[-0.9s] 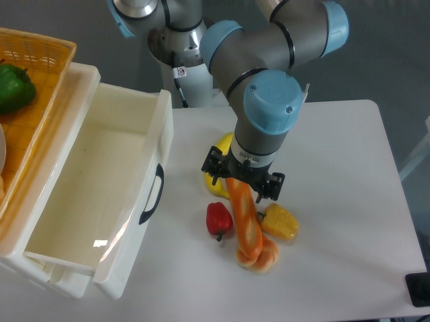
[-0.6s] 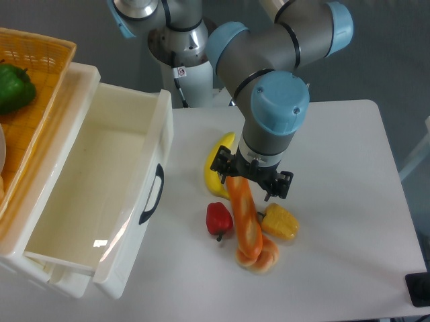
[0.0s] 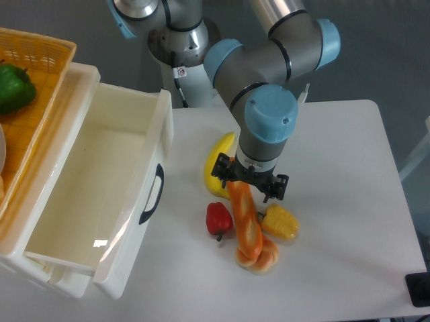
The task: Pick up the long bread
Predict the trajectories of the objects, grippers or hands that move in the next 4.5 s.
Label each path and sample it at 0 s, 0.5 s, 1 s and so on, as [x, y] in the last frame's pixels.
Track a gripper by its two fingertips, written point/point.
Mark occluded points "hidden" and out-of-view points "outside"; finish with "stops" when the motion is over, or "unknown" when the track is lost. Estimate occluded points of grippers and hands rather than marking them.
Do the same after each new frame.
long orange bread: [243, 209] [243, 209] [243, 209] [243, 209] [243, 209] [244, 209] [244, 210] [244, 211] [248, 213] [255, 204]
gripper: [264, 199]/[226, 185] [255, 194]/[218, 186] [253, 200]/[217, 196] [255, 200]/[220, 196] [260, 199]/[226, 195] [260, 204]/[227, 201] [254, 209]/[236, 207] [246, 209]/[246, 209] [248, 208]/[248, 208] [257, 202]/[257, 202]

